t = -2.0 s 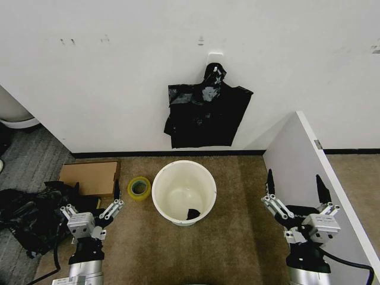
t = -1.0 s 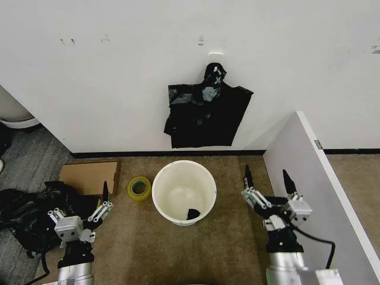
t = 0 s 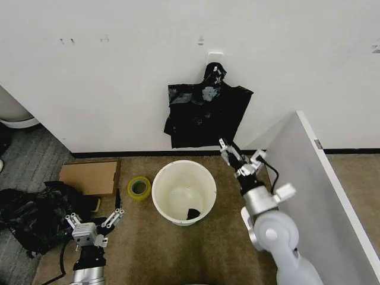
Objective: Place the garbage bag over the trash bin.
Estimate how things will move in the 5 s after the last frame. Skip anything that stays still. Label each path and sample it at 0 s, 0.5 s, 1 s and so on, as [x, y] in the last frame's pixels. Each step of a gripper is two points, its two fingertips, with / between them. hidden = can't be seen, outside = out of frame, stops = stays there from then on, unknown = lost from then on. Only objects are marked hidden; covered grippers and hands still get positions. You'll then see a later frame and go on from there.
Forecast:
robot's left gripper: [84, 193]/[118, 191] [82, 194]/[117, 191] [79, 195]/[114, 191] [76, 194]/[111, 190] [74, 193]/[109, 189] [74, 193]/[110, 189] [71, 192]/[107, 188] [70, 192]/[107, 188] [70, 192]/[108, 188] [71, 192]/[108, 187] [75, 192]/[111, 188]
robot's right gripper: [228, 142]/[217, 133] [216, 122]/[214, 108] [209, 111]/[208, 97] [207, 102]/[207, 91] [208, 94]/[208, 89] [210, 106]/[209, 98] [213, 104]/[211, 90] [210, 96]/[210, 85] [209, 93]/[209, 89] [209, 97]/[208, 97] [201, 127]/[201, 127]

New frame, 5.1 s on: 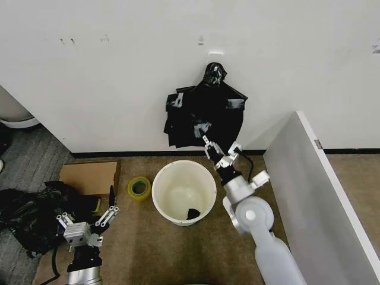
black garbage bag: [207, 115] [207, 120] [208, 125] [209, 130] [209, 133] [208, 135] [206, 138] [205, 139] [204, 138] [203, 132] [203, 127]
robot's left gripper: [76, 191]/[112, 187] [79, 191]/[114, 187] [80, 191]/[115, 187] [83, 190]/[117, 187] [85, 191]/[119, 187] [87, 191]/[121, 188] [88, 191]/[121, 188] [89, 191]/[122, 188] [89, 191]/[122, 188] [102, 181]/[134, 182] [139, 152]/[170, 165]
robot's right gripper: [200, 133]/[200, 132] [198, 159]/[198, 159] [200, 180]/[200, 180] [200, 191]/[200, 191] [197, 198]/[197, 198] [194, 202]/[194, 202] [190, 207]/[190, 207] [188, 213]/[188, 213] [185, 218]/[185, 218] [197, 194]/[196, 194] [199, 182]/[198, 182]

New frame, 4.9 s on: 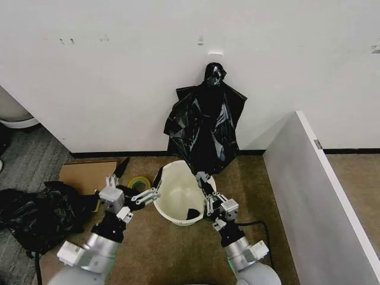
black garbage bag: [203, 127] [202, 128] [202, 128] [203, 127] [203, 128] [201, 128] [197, 127] [195, 127] stops
robot's left gripper: [133, 160]/[163, 170] [169, 126]/[196, 142] [183, 125]/[206, 140] [188, 126]/[202, 135] [195, 129]/[196, 130] [182, 122]/[183, 122] [182, 132]/[183, 132] [183, 132]/[183, 132] [183, 133]/[183, 133] [182, 136]/[182, 136] [177, 135]/[177, 135]
robot's right gripper: [201, 182]/[201, 182] [197, 183]/[197, 183] [197, 181]/[197, 181] [200, 180]/[200, 180] [200, 181]/[200, 181] [206, 185]/[198, 189] [230, 169]/[207, 177] [227, 151]/[203, 160] [217, 143]/[201, 151] [208, 148]/[206, 149] [214, 146]/[213, 146]

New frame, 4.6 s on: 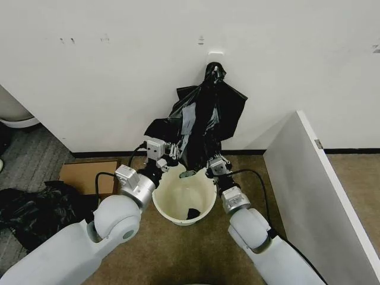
black garbage bag: [192, 126] [192, 127] [191, 128] [191, 128] [191, 128] [192, 131] [197, 144] [197, 157] [190, 159] [186, 162] [184, 165]
robot's left gripper: [182, 135]/[182, 135] [176, 135]/[176, 135] [175, 136]/[175, 136] [175, 137]/[175, 137] [175, 136]/[175, 136] [173, 137]/[173, 137] [172, 153]/[172, 153] [176, 171]/[177, 172] [162, 157]/[162, 157] [165, 155]/[165, 155] [167, 161]/[167, 161]
robot's right gripper: [208, 148]/[208, 149] [214, 146]/[214, 146] [212, 149]/[207, 150] [208, 146]/[192, 153] [211, 144]/[199, 149] [209, 147]/[209, 147] [211, 156]/[211, 156] [218, 161]/[218, 161] [210, 158]/[210, 158] [199, 162]/[199, 162] [199, 174]/[199, 174]

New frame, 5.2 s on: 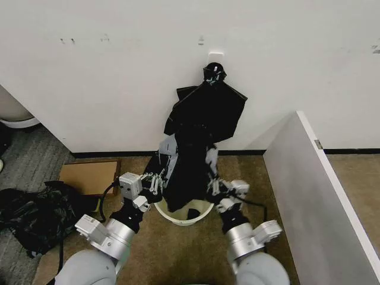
black garbage bag: [184, 168] [183, 176] [182, 183] [182, 191] [183, 195] [183, 195] [182, 197] [180, 204] [179, 208] [178, 211] [177, 211]
robot's left gripper: [167, 161]/[167, 161] [161, 166]/[161, 166] [166, 184]/[166, 184] [158, 196]/[159, 196] [154, 204]/[154, 204] [150, 209]/[150, 209] [142, 213]/[142, 213] [137, 222]/[137, 222] [136, 227]/[136, 227] [136, 229]/[136, 229] [136, 225]/[136, 225]
robot's right gripper: [209, 165]/[208, 165] [206, 176]/[206, 176] [210, 195]/[210, 195] [213, 197]/[213, 197] [217, 196]/[217, 196] [220, 197]/[220, 197] [220, 202]/[220, 202] [220, 205]/[220, 205] [220, 208]/[220, 208] [219, 208]/[219, 208] [216, 207]/[216, 207]

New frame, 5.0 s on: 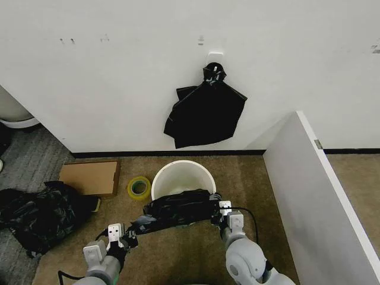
black garbage bag: [177, 211] [177, 211] [177, 211] [177, 211] [180, 210] [183, 211] [184, 215] stops
robot's left gripper: [136, 225]/[136, 225] [136, 227]/[138, 226] [129, 228]/[145, 226] [122, 227]/[148, 222] [121, 220]/[147, 215] [122, 219]/[148, 215] [121, 217]/[147, 212] [111, 211]/[139, 207] [102, 221]/[132, 215] [100, 230]/[130, 223] [95, 224]/[126, 219]
robot's right gripper: [216, 207]/[216, 207] [216, 210]/[213, 210] [226, 212]/[211, 214] [231, 213]/[208, 218] [230, 214]/[208, 217] [243, 210]/[223, 204] [244, 209]/[222, 205] [234, 182]/[212, 193] [202, 164]/[186, 178] [181, 158]/[171, 176] [188, 155]/[180, 171]

